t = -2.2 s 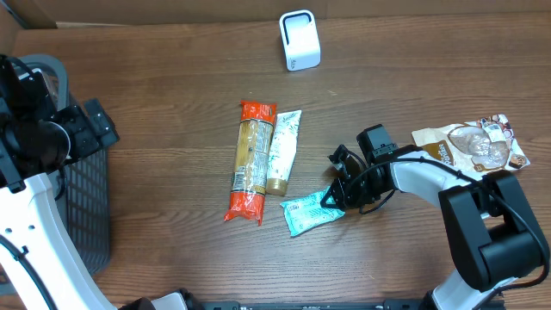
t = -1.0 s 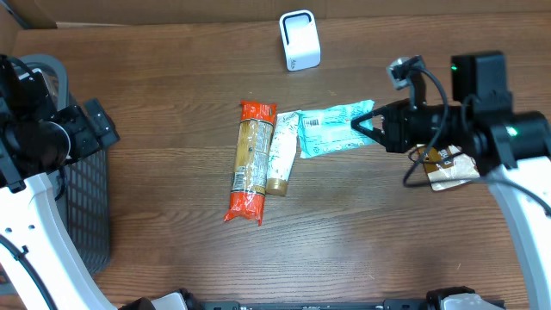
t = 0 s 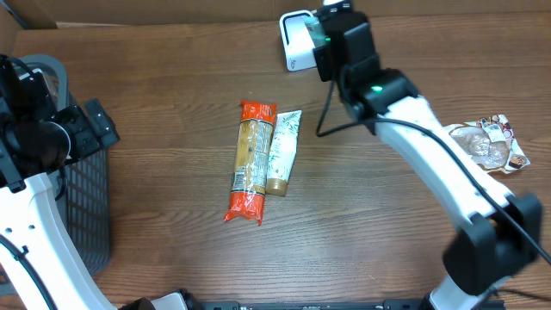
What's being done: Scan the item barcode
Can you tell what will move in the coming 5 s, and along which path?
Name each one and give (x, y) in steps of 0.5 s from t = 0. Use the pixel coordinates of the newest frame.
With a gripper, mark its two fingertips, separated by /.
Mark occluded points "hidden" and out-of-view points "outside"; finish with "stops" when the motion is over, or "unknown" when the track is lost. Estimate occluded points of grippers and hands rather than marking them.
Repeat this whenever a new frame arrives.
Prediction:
teal packet: (320, 31) (317, 12) (307, 22) (308, 22) (305, 26) (324, 45) (431, 118) (458, 139) (447, 121) hidden (441, 108)
robot's right gripper: (338, 37)/(338, 37) (318, 11)/(318, 11) (311, 22)/(311, 22) (311, 21)/(311, 21) (299, 33)/(300, 33) (349, 59)/(349, 59) (466, 123)/(466, 123) (472, 140)/(490, 162) (461, 107)/(487, 127) (315, 104)/(349, 106) (280, 144)/(315, 145)

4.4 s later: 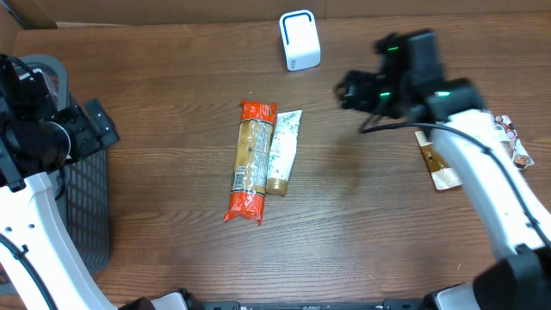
white tube with gold cap: (283, 152) (283, 152) (283, 152) (282, 154) (301, 154) (328, 151) (330, 156) (314, 168) (311, 171) (311, 167) (316, 154)
robot's right gripper: (336, 95)/(369, 99) (283, 142)/(318, 143) (272, 151)/(306, 154) (278, 156)/(296, 158) (288, 161)/(293, 161) (338, 152)/(342, 151) (341, 157)/(352, 152) (299, 181)/(317, 172) (276, 177)/(294, 171) (294, 203)/(313, 198) (345, 154)/(369, 153)

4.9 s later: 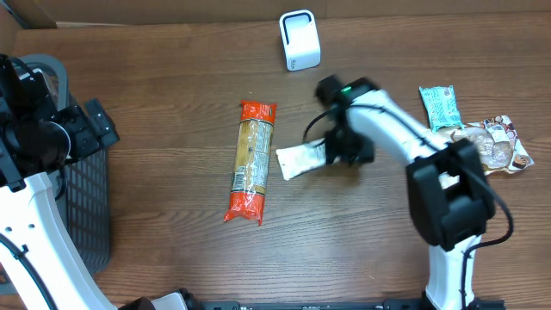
white tube with gold cap: (317, 155) (315, 150) (314, 145) (313, 144) (317, 150) (325, 156) (322, 154) (319, 151) (316, 138) (314, 118) (331, 17)
robot's right gripper: (337, 170)/(361, 167) (330, 126)/(354, 130) (318, 144)/(338, 150) (312, 150)/(318, 153) (326, 168)/(327, 168) (325, 162)/(337, 158) (320, 171)/(332, 168) (324, 174)/(326, 174) (310, 144)/(311, 143) (311, 139)/(313, 138) (333, 41)/(335, 40)

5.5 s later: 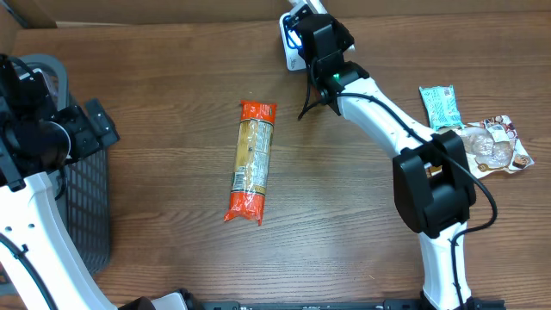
white tube with gold cap: (323, 17) (322, 26) (324, 33) (341, 37) (376, 76) (437, 132) (430, 139) stops
robot's right gripper: (329, 28)/(330, 26) (329, 47)/(329, 46) (336, 42)/(337, 41) (327, 55)/(327, 53) (374, 96)/(376, 96) (429, 141)/(430, 142) (420, 153)/(435, 164) (402, 120)/(422, 129) (292, 130)/(317, 131) (258, 160)/(282, 162) (245, 164)/(267, 169)

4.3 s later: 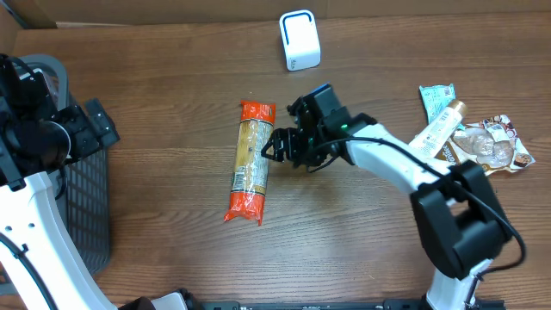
spaghetti pack with orange ends: (251, 161) (249, 164) (247, 166) (244, 169) (279, 163) (263, 161) (254, 161) (256, 167) (297, 179) (303, 181) (307, 181)
robot's right gripper: (266, 156)/(291, 157) (250, 167)/(273, 172) (236, 174)/(248, 177) (252, 181)/(254, 182) (274, 168)/(300, 169) (262, 166)/(283, 170) (257, 162)/(266, 165) (260, 169)/(263, 170) (310, 179)/(311, 179) (287, 190)/(313, 172) (311, 182)/(341, 167)

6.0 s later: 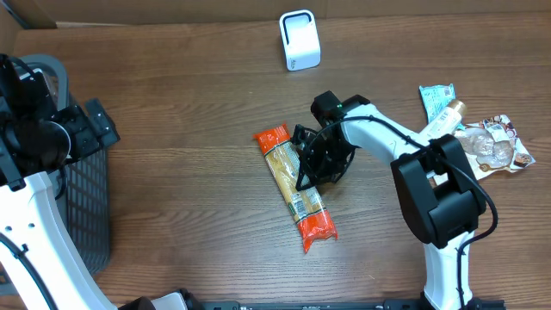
spaghetti pack with orange ends: (295, 187) (334, 171) (314, 173) (314, 173) (313, 173) (310, 165) (309, 146) (353, 77) (359, 62) (346, 47) (337, 30)
robot's right gripper: (304, 193)/(306, 192) (341, 172)/(344, 171) (300, 179)/(319, 169) (305, 175)/(336, 161) (303, 179)/(333, 167) (306, 179)/(308, 178) (305, 151)/(307, 151) (356, 72)/(360, 72) (351, 62)/(354, 62) (339, 52)/(344, 51) (318, 27)/(321, 25)

